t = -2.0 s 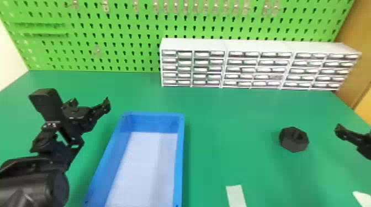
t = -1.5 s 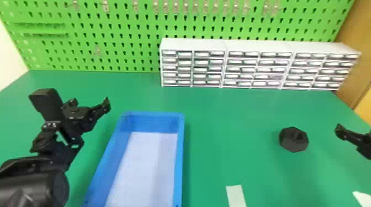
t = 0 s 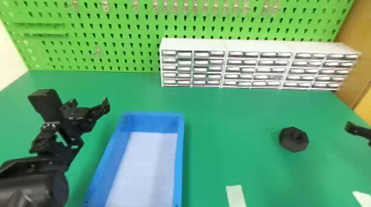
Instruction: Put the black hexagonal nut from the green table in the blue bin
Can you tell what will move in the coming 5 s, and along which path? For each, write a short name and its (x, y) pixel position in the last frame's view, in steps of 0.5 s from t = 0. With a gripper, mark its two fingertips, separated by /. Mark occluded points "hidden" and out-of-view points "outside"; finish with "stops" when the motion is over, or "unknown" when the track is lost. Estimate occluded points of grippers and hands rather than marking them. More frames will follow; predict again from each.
robot's right gripper: (345, 123)/outside (349, 122)/outside (336, 122)/(368, 130) (327, 125)/(358, 133) (324, 126)/(355, 132) (316, 125)/(346, 130) (307, 125)/(336, 129) (303, 128)/(331, 131) (299, 130)/(326, 133) stops

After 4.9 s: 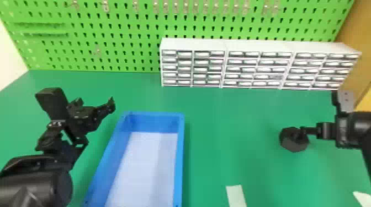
robot's right gripper: (301, 131)/(327, 134) (298, 134)/(324, 136) (298, 135)/(324, 138) (298, 136)/(324, 139) (296, 139)/(322, 141) (295, 140)/(321, 142) (294, 142)/(320, 143) (298, 143)/(312, 143) (300, 143)/(307, 143) (299, 141)/(305, 141) (299, 138)/(305, 137)

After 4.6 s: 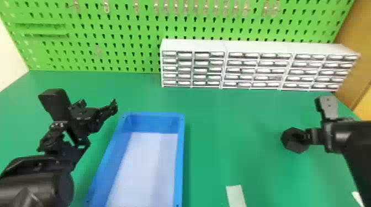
black hexagonal nut: (296, 140) (296, 138) (293, 120) (268, 94) (236, 81) (195, 88) (165, 102) (149, 111) (148, 119) (152, 128) (157, 138)
robot's right gripper: (299, 141)/(305, 141) (300, 134)/(306, 133) (300, 117)/(305, 116) (276, 87)/(280, 86) (242, 74)/(246, 73) (198, 82)/(202, 80) (169, 95)/(173, 92) (152, 105)/(156, 102) (148, 108)/(152, 105) (146, 112)/(158, 103) (146, 114)/(163, 101)

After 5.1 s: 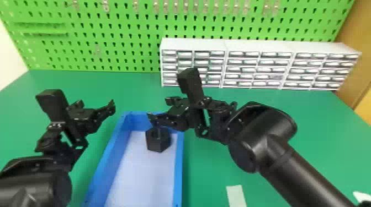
robot's left gripper: (82, 102)/(112, 101) (82, 102)/(112, 101) (80, 104)/(110, 103) (80, 105)/(109, 103) (79, 104)/(108, 103) (74, 108)/(104, 106) (74, 110)/(103, 108) (73, 109)/(103, 106) stops
robot's right gripper: (146, 114)/(163, 101) (149, 113)/(166, 100) (196, 98)/(213, 92) (254, 98)/(273, 96) (304, 112)/(329, 113) (322, 119)/(349, 123) (332, 116)/(360, 121) (330, 115)/(358, 119) (326, 114)/(354, 118) (323, 112)/(351, 115) (323, 113)/(351, 115)

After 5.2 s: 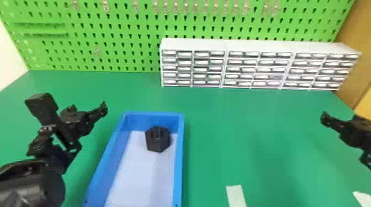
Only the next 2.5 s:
robot's right gripper: (323, 113)/(350, 116) (322, 113)/(349, 116) (322, 113)/(349, 116) (320, 114)/(347, 116) (314, 108)/(337, 112) (315, 106)/(338, 110)

